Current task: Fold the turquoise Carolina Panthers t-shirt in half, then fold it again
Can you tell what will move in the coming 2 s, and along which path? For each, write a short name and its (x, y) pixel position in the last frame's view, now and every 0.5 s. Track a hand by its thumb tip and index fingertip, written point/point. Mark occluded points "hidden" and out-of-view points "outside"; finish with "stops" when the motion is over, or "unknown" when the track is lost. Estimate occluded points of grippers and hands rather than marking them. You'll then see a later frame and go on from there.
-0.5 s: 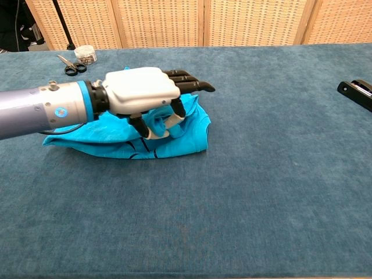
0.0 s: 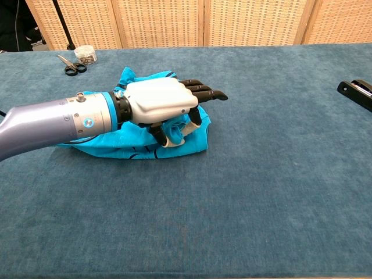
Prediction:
five-fingered robot hand: (183, 141)/(183, 133) (192, 144)/(194, 134) (196, 154)/(227, 119) (193, 130)/(238, 68) (180, 106)/(220, 37)

